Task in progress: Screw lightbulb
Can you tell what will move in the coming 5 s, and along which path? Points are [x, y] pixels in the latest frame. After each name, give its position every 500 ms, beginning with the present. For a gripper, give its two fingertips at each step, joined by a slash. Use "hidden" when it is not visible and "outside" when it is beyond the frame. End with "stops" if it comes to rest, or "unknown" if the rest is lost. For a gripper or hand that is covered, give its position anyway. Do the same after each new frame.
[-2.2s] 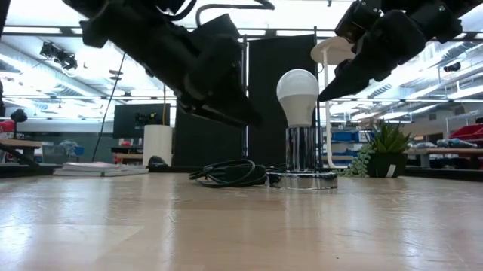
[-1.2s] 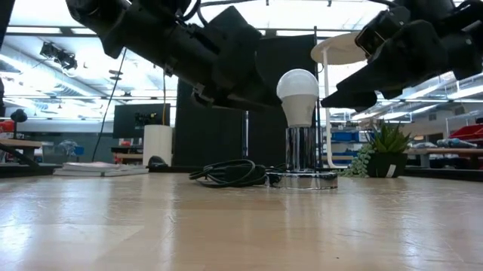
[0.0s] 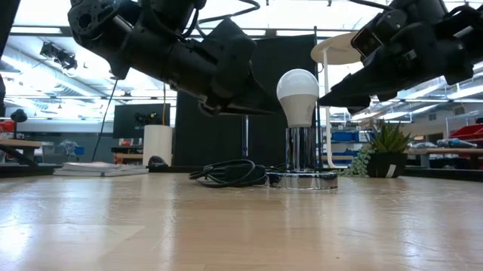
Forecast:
robot's right gripper: [331, 90]/[319, 101] [325, 98]/[308, 112] [327, 99]/[310, 113] [323, 104]/[309, 116] [325, 102]/[310, 116] [328, 101]/[313, 116] [335, 96]/[316, 112] [328, 101]/[314, 115] [317, 101]/[308, 114] [312, 101]/[304, 113] [318, 98]/[306, 111]

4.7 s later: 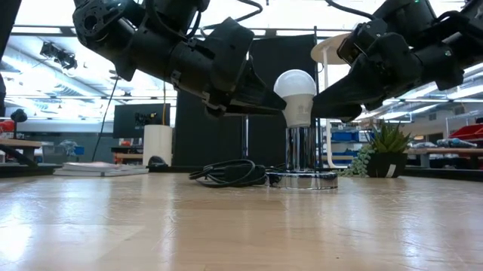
robot's left gripper: [280, 114]/[287, 109] [279, 113]/[287, 108] [278, 114]/[286, 110] [277, 117]/[284, 113] [276, 119]/[284, 115] [266, 126]/[272, 123] [237, 113]/[242, 107] [240, 125]/[249, 119] [243, 135]/[256, 128] [271, 141]/[291, 142] [292, 143]/[307, 142]
robot's right gripper: [314, 100]/[305, 113] [319, 98]/[307, 111] [324, 96]/[310, 111] [321, 99]/[309, 113] [327, 113]/[315, 124] [344, 110]/[329, 119] [341, 82]/[322, 91] [342, 71]/[314, 83] [323, 70]/[293, 82] [321, 68]/[293, 81] [312, 66]/[285, 80]

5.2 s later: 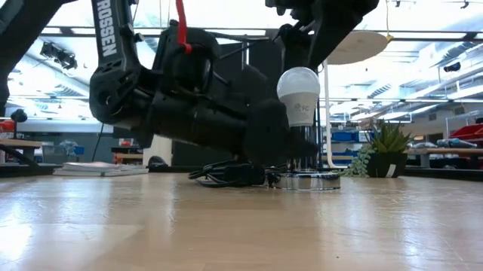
robot's right gripper: [312, 67]/[285, 81] [309, 61]/[281, 76] [304, 71]/[276, 82] [311, 107]/[279, 114] [310, 116]/[286, 120] [304, 116]/[288, 121] [294, 115]/[290, 121] [277, 114]/[290, 121] [276, 118]/[293, 125] [271, 96]/[286, 112] [286, 62]/[276, 79]

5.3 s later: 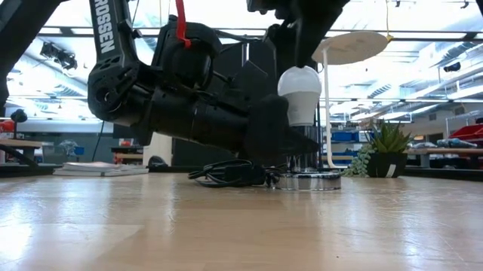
white lightbulb: [300, 95] [300, 94] [300, 94] [300, 94] [300, 94] [300, 94] [301, 94] [298, 93] [291, 93] stops
robot's right gripper: [301, 65]/[281, 81] [311, 74]/[282, 88] [318, 77]/[277, 85] [322, 92]/[274, 97] [321, 110]/[274, 112] [325, 114]/[278, 116] [322, 119]/[285, 121] [305, 116]/[280, 120] [308, 115]/[289, 122] [321, 111]/[297, 120] [327, 103]/[303, 114]

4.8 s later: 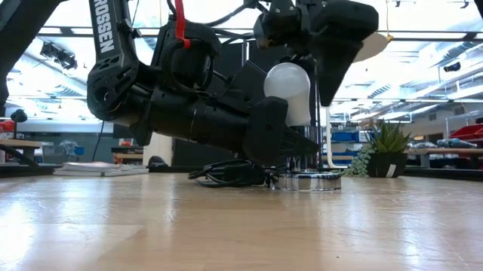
white lightbulb: [290, 93] [290, 92] [291, 91] [292, 91] [292, 91] [292, 91] [298, 92] [307, 93] [308, 93] [309, 93] [316, 93]
chrome lamp base: [304, 162] [304, 162] [304, 162] [304, 162] [304, 162] [304, 162] [304, 162] [309, 162] [309, 162] [310, 162] [317, 162]
robot's left gripper: [303, 153]/[317, 154] [301, 159]/[317, 162] [290, 147]/[306, 148] [280, 133]/[293, 131] [278, 125]/[289, 121] [276, 112]/[284, 107] [278, 104]/[284, 100] [288, 106]/[295, 103] [285, 110]/[292, 108] [277, 132]/[288, 131] [282, 158]/[292, 161]
robot's right gripper: [326, 103]/[301, 115] [323, 101]/[301, 113] [322, 84]/[302, 99] [337, 96]/[320, 111] [324, 87]/[309, 101] [313, 79]/[301, 94] [316, 84]/[308, 100] [322, 89]/[315, 104] [337, 85]/[324, 98] [346, 66]/[323, 77] [343, 63]/[320, 75]

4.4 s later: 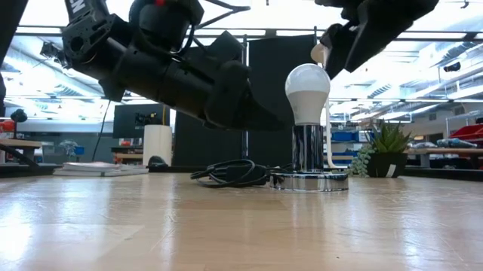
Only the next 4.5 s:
white lightbulb: [308, 93] [314, 93] [321, 93] [328, 94] [335, 95] [343, 97] [350, 98] stops
chrome lamp base: [309, 162] [316, 162] [323, 162] [330, 162] [339, 162] [347, 162] [354, 162] stops
coiled black power cord: [232, 174] [237, 174] [241, 174] [247, 175] [256, 175] [266, 175] [272, 175] stops
robot's left gripper: [277, 131]/[286, 131] [280, 159]/[291, 162] [297, 148]/[303, 148] [323, 157]/[330, 157] [327, 148]/[334, 147] [328, 141]/[336, 140] [336, 147]/[343, 147] [336, 148]/[346, 146] [333, 135]/[348, 130] [332, 143]/[357, 137]
robot's right gripper: [348, 70]/[325, 81] [343, 63]/[320, 75] [335, 59]/[314, 70] [344, 63]/[321, 74] [346, 50]/[324, 63] [356, 53]/[328, 66] [356, 56]/[329, 68] [356, 49]/[329, 63] stops

